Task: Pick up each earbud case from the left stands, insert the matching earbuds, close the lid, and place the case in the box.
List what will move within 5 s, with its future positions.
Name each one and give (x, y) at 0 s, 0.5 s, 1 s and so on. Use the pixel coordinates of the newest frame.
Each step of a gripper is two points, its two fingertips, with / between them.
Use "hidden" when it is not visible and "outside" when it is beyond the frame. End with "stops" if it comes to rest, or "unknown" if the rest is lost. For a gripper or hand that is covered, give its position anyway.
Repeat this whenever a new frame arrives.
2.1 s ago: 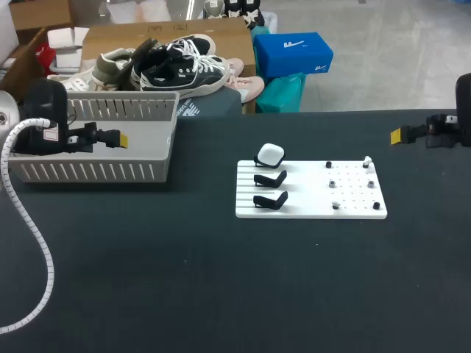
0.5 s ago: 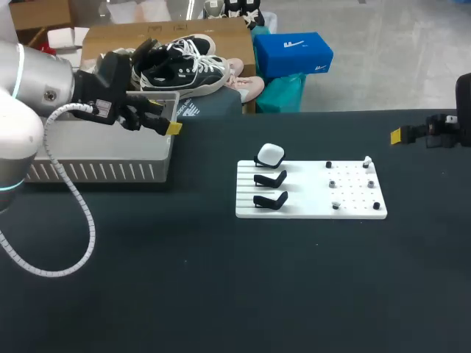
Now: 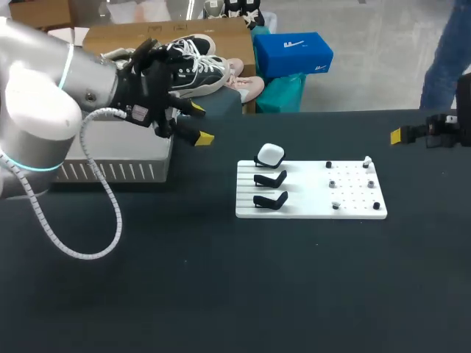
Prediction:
white earbud case: (271, 154) (271, 154) (271, 154) (271, 154) (271, 154) (271, 154) (271, 154) (268, 145) (265, 137) (263, 133) (262, 134)
robot's left gripper: (202, 115)/(210, 139) (233, 131)/(237, 155) (245, 138)/(247, 158) (252, 145)/(253, 158) (260, 148)/(261, 159) (265, 149)/(266, 160) (267, 151)/(267, 162) (266, 152)/(266, 158) (262, 129)/(261, 135) (261, 134)/(260, 141) (260, 136)/(260, 143)

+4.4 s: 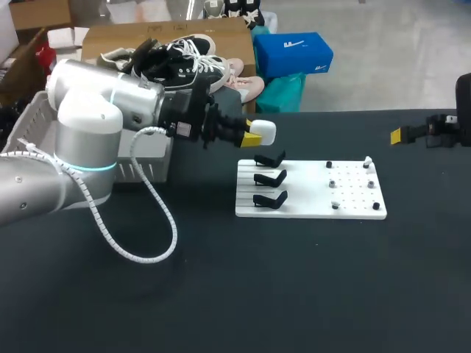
white earbud case: (263, 132) (262, 134) (261, 135) (266, 140) (276, 146) (281, 149) stops
robot's left gripper: (260, 133)/(260, 140) (262, 136)/(262, 144) (258, 136)/(258, 144) (262, 138)/(262, 146) (276, 147)/(276, 156) (280, 150)/(279, 158) stops
robot's right gripper: (394, 139)/(426, 142) (394, 139)/(426, 142) (394, 139)/(426, 142) (376, 149)/(408, 147) (353, 161)/(383, 155) (325, 168)/(354, 158) (299, 163)/(329, 152) (289, 158)/(320, 148) (286, 156)/(317, 146) stops

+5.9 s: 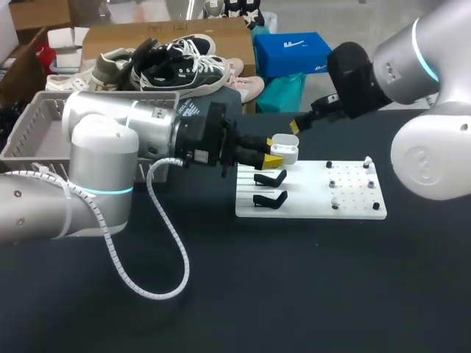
robot's right gripper: (297, 129)/(329, 117) (334, 136)/(369, 122) (350, 152)/(385, 130) (354, 164)/(379, 148) (363, 164)/(379, 155) (364, 166)/(378, 158) (366, 165)/(377, 159) (367, 165)/(373, 162) (368, 164)/(374, 161) (370, 148)/(376, 145) (339, 141)/(346, 137)

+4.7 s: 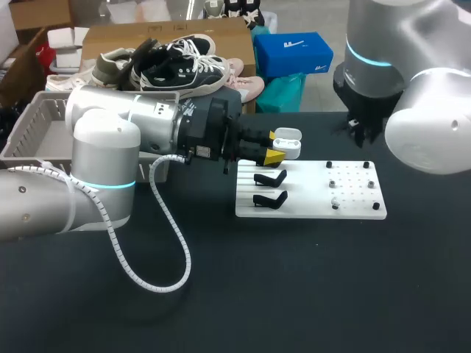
robot's right gripper: (359, 142)/(366, 139) (324, 145)/(330, 142) (302, 149)/(309, 145) (301, 145)/(308, 142) (302, 143)/(310, 142) (297, 142)/(305, 141) (297, 135)/(304, 136) (294, 137)/(302, 137) (291, 140)/(299, 140) (292, 141)/(299, 142) (291, 144)/(299, 145)

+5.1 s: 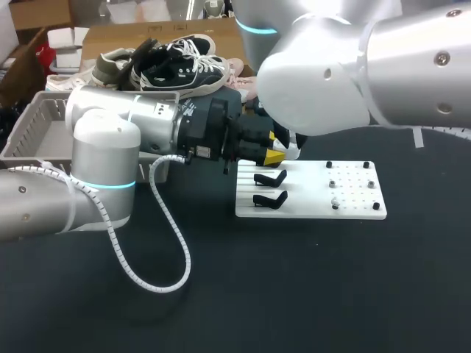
robot's right gripper: (291, 145)/(299, 145) (286, 141)/(305, 142) (313, 146)/(345, 153) (335, 177)/(359, 186) (331, 194)/(352, 205) (328, 197)/(347, 210) (328, 197)/(344, 209) (328, 200)/(342, 211) (327, 201)/(340, 211) (330, 201)/(341, 210) (331, 202)/(341, 210)

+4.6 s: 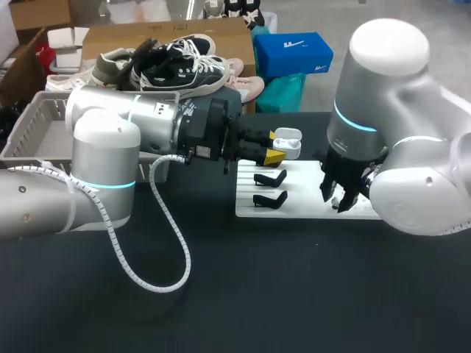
white earbud: (335, 202) (335, 202) (334, 202) (336, 199) (342, 190) (346, 167) (334, 139) (297, 129) (288, 126) (287, 129) (285, 131)
robot's right gripper: (330, 202)/(341, 210) (332, 203)/(340, 209) (333, 204)/(339, 208) (335, 200)/(340, 205) (338, 192)/(344, 197) (354, 173)/(361, 177) (330, 140)/(338, 142) (293, 130)/(302, 131) (285, 127)/(293, 127) (283, 127)/(291, 127) (280, 132)/(288, 132)

